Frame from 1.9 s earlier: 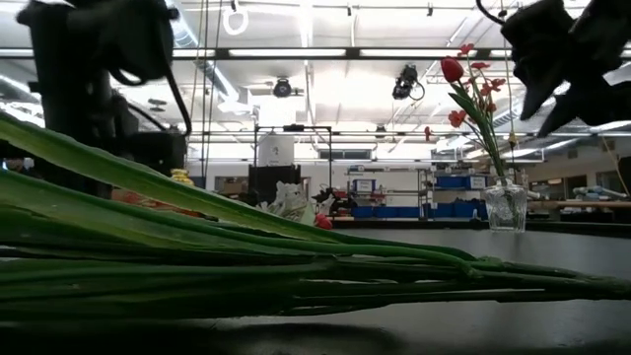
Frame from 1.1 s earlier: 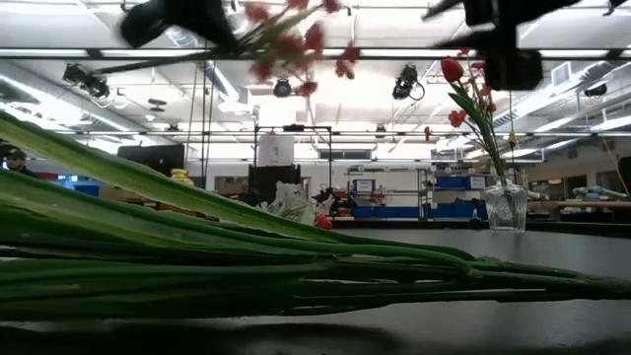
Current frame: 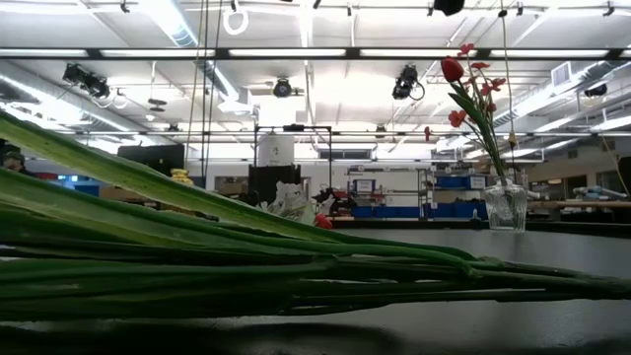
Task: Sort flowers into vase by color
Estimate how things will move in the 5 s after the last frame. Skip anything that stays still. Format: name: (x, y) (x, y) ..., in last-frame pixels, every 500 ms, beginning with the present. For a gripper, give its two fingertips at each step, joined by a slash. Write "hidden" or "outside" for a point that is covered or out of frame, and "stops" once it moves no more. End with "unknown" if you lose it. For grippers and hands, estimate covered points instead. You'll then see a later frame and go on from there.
red blossom sprig: (317, 2) hidden hidden hidden (375, 13) (444, 23) (501, 38) (510, 45) (507, 50) (504, 58) (501, 74)
left gripper: outside outside outside outside outside outside (248, 9)/(254, 0) (248, 12)/(256, 2) (248, 16)/(258, 5) (247, 19)/(259, 8) (247, 22)/(259, 11)
right gripper: outside outside outside outside outside (456, 24)/(458, 31) (499, 44)/(502, 50) (508, 52)/(511, 58) (505, 56)/(509, 62) (502, 63)/(506, 69) (499, 84)/(503, 90)

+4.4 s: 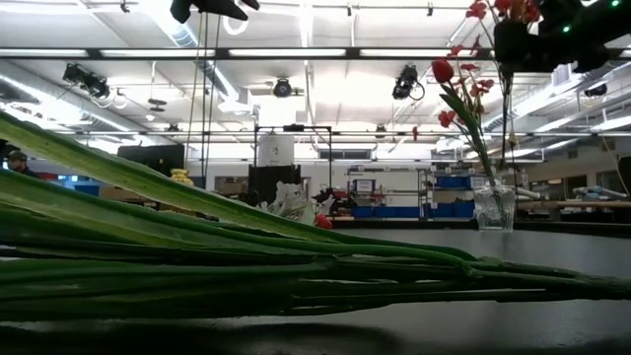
red blossom sprig: (505, 54) (502, 71) (499, 87) (496, 104) (497, 105) (498, 106) (498, 107) stops
left gripper: (247, 19)/(259, 8) (247, 21)/(259, 11) (247, 24)/(259, 13) (246, 27)/(258, 16) (240, 33)/(252, 21) (232, 39)/(244, 26) (214, 51)/(227, 34) (192, 73)/(205, 51) (175, 81)/(185, 58) (158, 90)/(165, 65) (136, 91)/(142, 65)
right gripper: (503, 59)/(507, 65) (500, 80)/(504, 86) (496, 101)/(501, 107) (493, 121)/(498, 128) (504, 127)/(514, 134) (514, 129)/(528, 138) (510, 118)/(526, 133) (469, 109)/(485, 127) (411, 148)/(429, 168) (353, 188)/(374, 208) (315, 213)/(337, 221)

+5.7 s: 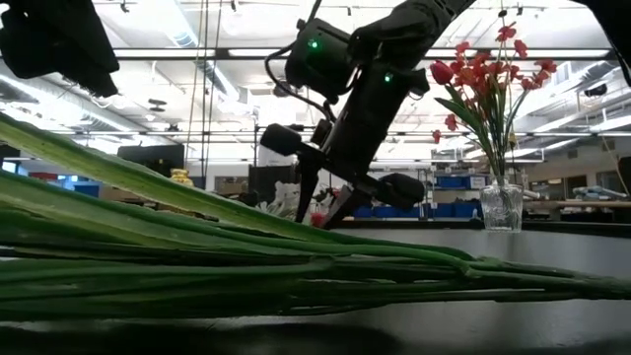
red tulip: (314, 220) (345, 222) (419, 226) (430, 228) (429, 230) (427, 180) (425, 117) (422, 54) (449, 51) (483, 62) (517, 74)
white flower bunch: (290, 207) (292, 208) (296, 210) (297, 210) (297, 210) (304, 212) (313, 214) (322, 216) stops
left gripper: (112, 95)/(117, 68) (113, 97)/(119, 71) (114, 98)/(121, 73) (116, 99)/(123, 75) (118, 101)/(126, 78) (115, 100)/(122, 77) (110, 99)/(116, 75) (105, 97)/(111, 72) (119, 103)/(127, 81) (137, 112)/(150, 93) (156, 120)/(173, 105)
right gripper: (297, 226)/(320, 230) (320, 216)/(339, 219) (372, 190)/(383, 191) (401, 202)/(431, 207) (398, 231)/(434, 236) (403, 188)/(431, 193) (412, 126)/(429, 130) (420, 65)/(427, 68) (448, 56)/(453, 60) (480, 62)/(486, 65) (513, 67)/(519, 71)

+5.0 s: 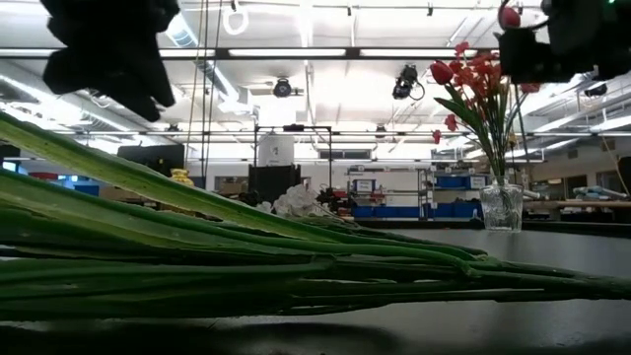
red blossom sprig: (503, 108) (504, 109) (501, 110) (493, 109) (488, 108) (470, 109) (464, 112) (457, 113) (456, 114) stops
red tulip: (517, 74) (554, 33) (570, 72) (561, 87) (547, 90) (530, 91) (518, 90) (494, 85) (474, 80) (463, 93) (454, 101)
clear glass vase: (502, 205) (502, 205) (502, 205) (502, 205) (502, 205) (488, 204) (477, 204) (469, 204) stops
red tulip with red blossoms: (471, 115) (471, 115) (471, 115) (471, 115) (470, 115) (460, 117) (465, 117) (472, 116) (476, 114) (480, 110) (484, 108)
left gripper: (156, 120)/(173, 105) (180, 124)/(196, 110) (202, 125)/(219, 112) (207, 125)/(225, 112) (209, 124)/(226, 111) (213, 122)/(230, 108) stops
right gripper: (513, 67)/(519, 71) (547, 32)/(553, 36) (576, 51)/(582, 55) (564, 70)/(570, 74) (546, 78)/(552, 82) (530, 84)/(536, 88) (516, 81)/(522, 86) (494, 72)/(499, 77) (471, 73)/(476, 78) (460, 86)/(465, 91) (453, 99)/(458, 104)

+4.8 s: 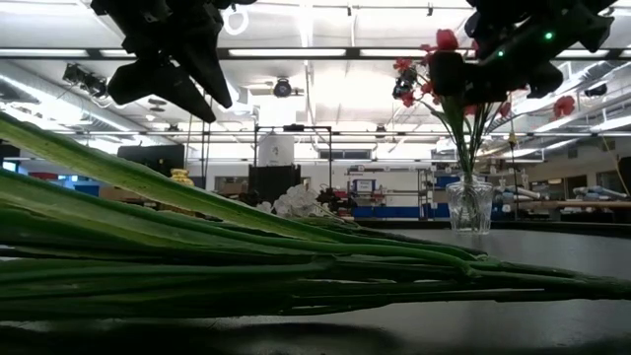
white flower bunch: (323, 216) (323, 216) (323, 216) (323, 216) (323, 216) (323, 216) (323, 216) (323, 216) (323, 216) (306, 202) (290, 88)
left gripper: (213, 121)/(230, 107) (213, 121)/(229, 107) (213, 121)/(229, 107) (214, 121)/(229, 107) (214, 121)/(228, 106) (215, 107)/(229, 89) (216, 107)/(230, 88) (220, 106)/(234, 88) (222, 107)/(235, 91) (221, 110)/(233, 93) (242, 62)/(257, 38)
right gripper: (454, 94)/(458, 99) (451, 107)/(457, 112) (450, 126)/(456, 132) (450, 156)/(459, 163) (386, 141)/(392, 154) (324, 153)/(337, 167) (320, 164)/(333, 177) (324, 179)/(341, 193) (329, 205)/(348, 215) (330, 212)/(340, 214) (301, 93)/(306, 97)

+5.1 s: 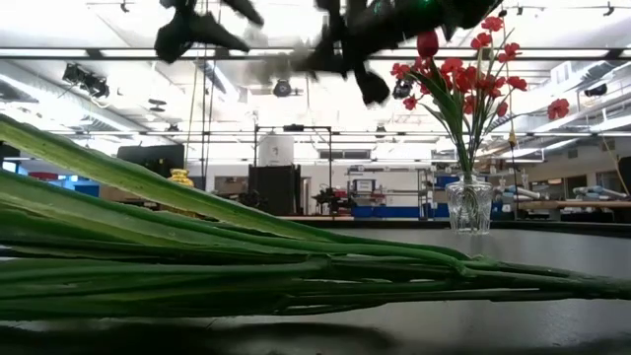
white flower bunch: (288, 61) (297, 14) (299, 5) (292, 10) (265, 17) (228, 35) (191, 57) (182, 91) (179, 110) (181, 117) (182, 122)
left gripper: (247, 49)/(262, 25) (274, 8)/(279, 4) outside (284, 5)/(286, 0) (270, 30)/(276, 27) (234, 53)/(241, 50) (193, 74)/(201, 72) (183, 107)/(191, 106) (176, 123)/(187, 122) (174, 105)/(195, 103) (157, 108)/(184, 106)
right gripper: (294, 65)/(299, 69) (293, 11)/(296, 12) (290, 0)/(293, 0) (283, 12)/(285, 22) (296, 70)/(302, 91) (308, 98)/(316, 117) (318, 116)/(329, 130) (317, 115)/(327, 129) (314, 85)/(322, 99) (318, 56)/(325, 70) (321, 34)/(326, 50)

